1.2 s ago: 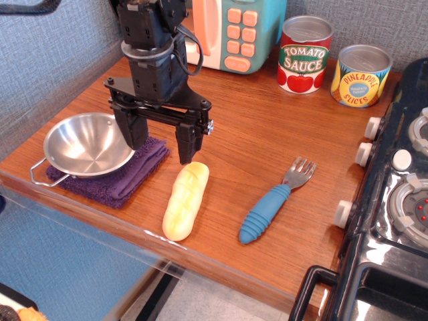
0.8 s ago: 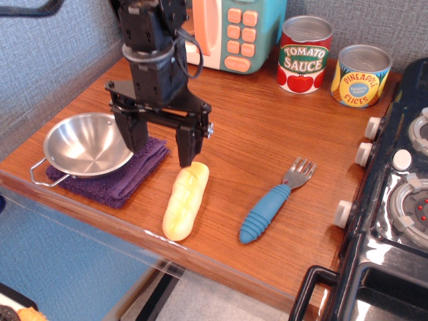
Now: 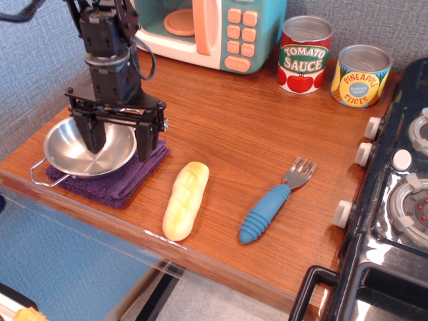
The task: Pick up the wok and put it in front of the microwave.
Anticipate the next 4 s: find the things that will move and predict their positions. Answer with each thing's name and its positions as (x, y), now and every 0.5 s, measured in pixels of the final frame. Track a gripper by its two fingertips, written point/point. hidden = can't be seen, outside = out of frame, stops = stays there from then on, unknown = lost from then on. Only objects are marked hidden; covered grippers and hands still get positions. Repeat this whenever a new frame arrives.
small steel wok: (90, 146) (90, 146) (89, 146) (107, 144) (113, 101) (112, 79) (108, 78) (109, 80) (112, 82)
black robot gripper: (96, 152)/(144, 160) (101, 162)/(141, 171) (118, 163)/(133, 169) (127, 137)/(140, 142) (128, 85)/(140, 89) (126, 64)/(137, 67) (126, 69)/(137, 72) (123, 74)/(148, 79) (116, 72)/(156, 78)

